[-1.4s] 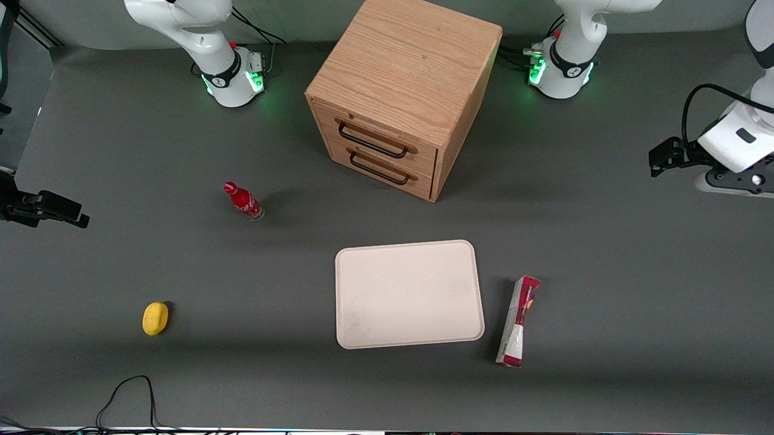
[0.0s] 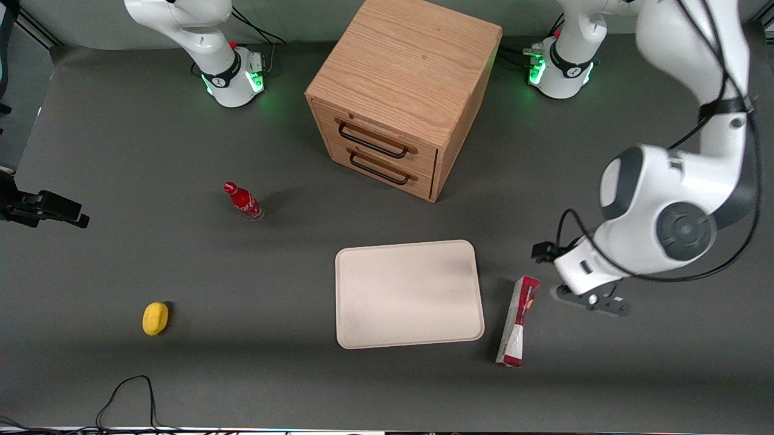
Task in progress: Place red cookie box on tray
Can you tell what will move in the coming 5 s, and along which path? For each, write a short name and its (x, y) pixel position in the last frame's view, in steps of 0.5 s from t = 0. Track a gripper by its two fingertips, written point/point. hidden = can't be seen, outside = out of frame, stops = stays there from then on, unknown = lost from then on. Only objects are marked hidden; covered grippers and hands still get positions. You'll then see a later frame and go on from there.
red cookie box: (518, 321) (518, 321) (518, 321) (521, 322) (533, 315) (572, 273) (529, 264) (484, 291) (469, 282) (465, 279) (462, 279)
gripper: (540, 259)/(580, 270) (513, 299)/(550, 309) (509, 312)/(545, 322) (519, 321)/(530, 324) (537, 314)/(538, 314) (572, 270)/(573, 270) (530, 258)/(531, 258) (480, 292)/(481, 291) (467, 281)/(468, 281) (462, 279)/(463, 278) (452, 283)/(476, 279)

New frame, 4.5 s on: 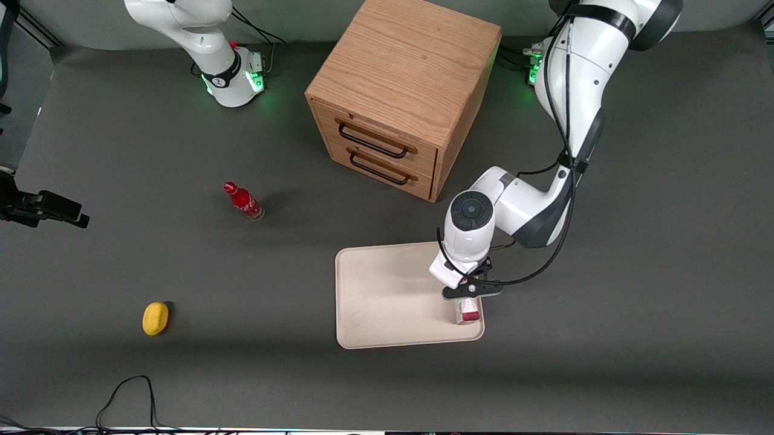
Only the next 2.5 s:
gripper: (462, 279)/(463, 278) (452, 284)/(477, 280) (519, 254)/(562, 247) (600, 198)/(649, 191) (625, 153)/(677, 147) unknown

